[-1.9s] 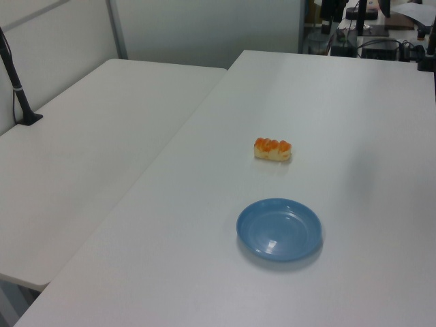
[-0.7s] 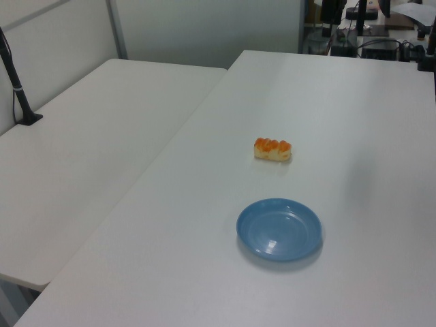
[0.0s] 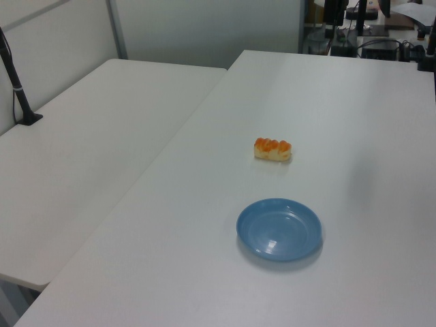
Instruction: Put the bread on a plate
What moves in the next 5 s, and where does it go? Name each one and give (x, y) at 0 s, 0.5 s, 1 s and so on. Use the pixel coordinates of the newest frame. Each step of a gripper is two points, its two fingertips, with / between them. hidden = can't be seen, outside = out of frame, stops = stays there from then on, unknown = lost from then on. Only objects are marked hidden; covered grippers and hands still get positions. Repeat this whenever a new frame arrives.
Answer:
orange-topped bread: (272, 150) (272, 150) (272, 150) (272, 150) (272, 150) (272, 150) (272, 149) (272, 143) (278, 128) (295, 120) (306, 130)
gripper: (339, 27)/(330, 39) (340, 33)/(330, 45) (319, 63)/(309, 76) (303, 99)/(295, 113) (282, 124)/(270, 137) (281, 134)/(268, 148) (282, 141)/(271, 157) (275, 140)/(268, 150) (285, 121)/(278, 130) (307, 105)/(302, 115) (310, 124)/(306, 136)

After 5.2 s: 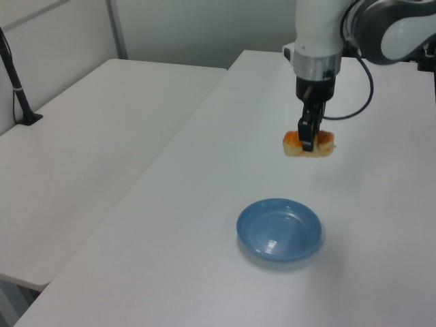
orange-topped bread: (309, 144) (298, 192) (281, 206) (280, 222) (282, 230) stops
gripper: (314, 139)/(308, 151) (304, 188)/(297, 201) (287, 202)/(279, 215) (286, 217)/(278, 230) (288, 215)/(274, 237) (288, 166)/(271, 189) (311, 84)/(301, 103) (336, 25)/(328, 39) (324, 19)/(314, 32) (327, 17)/(317, 30) (325, 24)/(317, 38)

